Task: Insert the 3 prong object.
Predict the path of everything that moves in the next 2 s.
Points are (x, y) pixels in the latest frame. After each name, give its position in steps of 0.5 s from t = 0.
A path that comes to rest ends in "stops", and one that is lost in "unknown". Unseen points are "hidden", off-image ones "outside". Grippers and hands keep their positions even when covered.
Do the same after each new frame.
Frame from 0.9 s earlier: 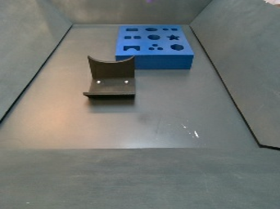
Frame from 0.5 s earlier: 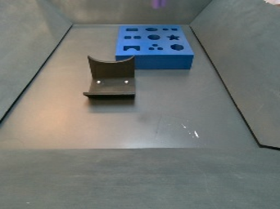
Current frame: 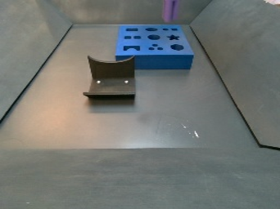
purple three-prong peg: (170, 10) (173, 19) (168, 21) (162, 22) (158, 23)

